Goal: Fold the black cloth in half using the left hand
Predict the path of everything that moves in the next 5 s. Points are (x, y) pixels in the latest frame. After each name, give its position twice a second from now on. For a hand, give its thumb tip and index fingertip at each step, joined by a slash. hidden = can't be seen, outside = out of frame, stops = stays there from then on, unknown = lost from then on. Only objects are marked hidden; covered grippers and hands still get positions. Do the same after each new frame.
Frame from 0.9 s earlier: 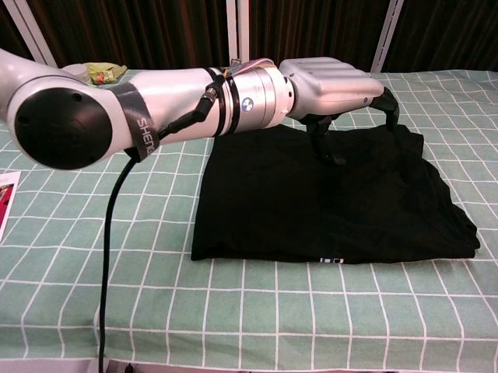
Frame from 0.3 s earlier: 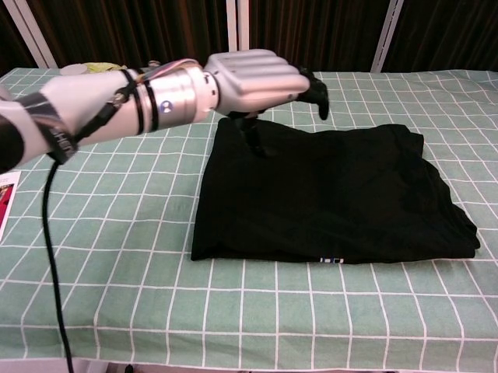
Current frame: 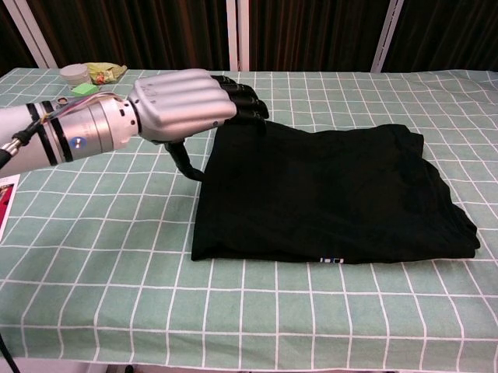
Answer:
black cloth: (325, 194) (325, 194) (328, 195) (341, 199) (324, 198) (157, 182) (101, 167) (127, 170) (164, 181) (169, 187) (166, 187)
left robot hand: (208, 179)/(262, 133) (190, 182)/(242, 146) (219, 191)/(269, 156) (232, 195)/(268, 166) (222, 181)/(244, 161) (62, 143)/(97, 114) (12, 104)/(45, 81) (97, 91)/(133, 75) (171, 110)/(199, 102) (189, 136)/(213, 129) (188, 159)/(219, 145)

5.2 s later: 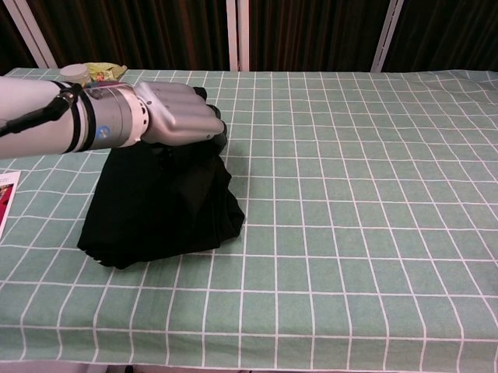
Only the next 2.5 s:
left robot hand: (183, 168)/(219, 149) (165, 135)/(219, 61) (157, 156)/(203, 99) (158, 176)/(204, 122) (140, 212)/(203, 141) (146, 284)/(220, 213)

